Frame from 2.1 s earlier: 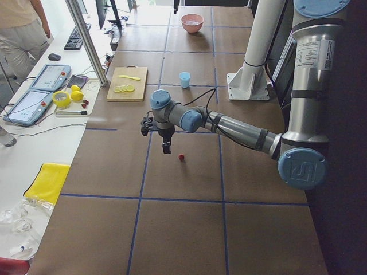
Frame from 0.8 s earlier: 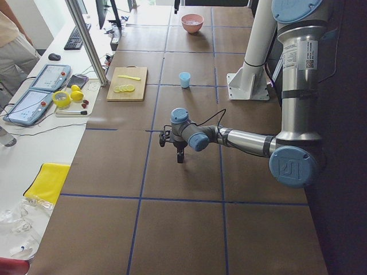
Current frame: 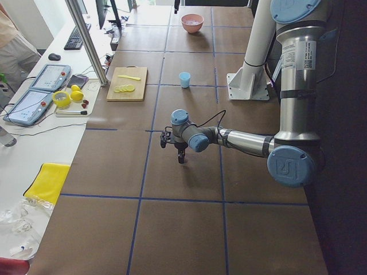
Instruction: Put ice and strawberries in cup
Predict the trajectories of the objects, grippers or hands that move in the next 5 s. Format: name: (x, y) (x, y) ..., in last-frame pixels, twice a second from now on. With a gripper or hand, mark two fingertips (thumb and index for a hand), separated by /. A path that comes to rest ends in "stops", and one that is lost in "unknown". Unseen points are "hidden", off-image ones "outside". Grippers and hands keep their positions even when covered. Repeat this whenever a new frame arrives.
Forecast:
left gripper: (181, 163)/(182, 159) (179, 146)/(180, 142) (177, 128)/(178, 126) (178, 106)/(180, 105) (185, 81)/(186, 80) (185, 76)/(187, 75) (183, 77)/(186, 76) (177, 96)/(179, 94) (167, 129)/(169, 126) (157, 162)/(159, 158) (166, 184)/(168, 180)
human hand on the right: outside outside outside (40, 24)/(42, 26) (29, 38)/(31, 41) (23, 42)/(25, 45) (18, 44)/(20, 47) (17, 44)/(20, 47) (19, 44)/(22, 47) stops

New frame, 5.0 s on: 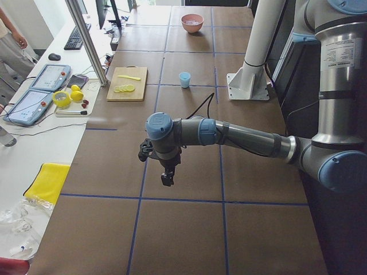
left gripper: (167, 186)/(169, 182) (169, 188)/(171, 183) (172, 189)/(174, 184) (175, 189)/(176, 184) (176, 190)/(178, 185) (177, 191)/(179, 187) (176, 192)/(177, 187) (172, 192)/(172, 187) (170, 193)/(171, 188) stops
human hand on the left: outside outside outside outside outside outside (20, 53)/(17, 56) (21, 52)/(19, 56) (25, 47)/(23, 51) (29, 41)/(27, 44) (33, 34)/(31, 38)
human hand on the right: (21, 45)/(24, 49) (22, 45)/(25, 48) (24, 44)/(26, 48) (26, 45)/(28, 48) (28, 40)/(31, 43) (31, 35)/(33, 38) (32, 32)/(34, 34) outside outside outside (42, 18)/(45, 21)

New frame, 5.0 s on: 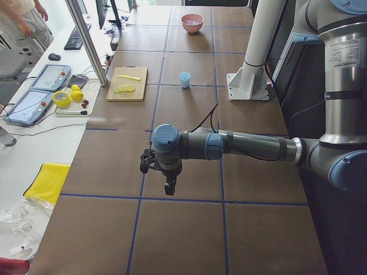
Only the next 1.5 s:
human hand on the left: (33, 34)/(31, 37) (13, 41)/(10, 44) (22, 33)/(20, 36) (36, 23)/(33, 26)

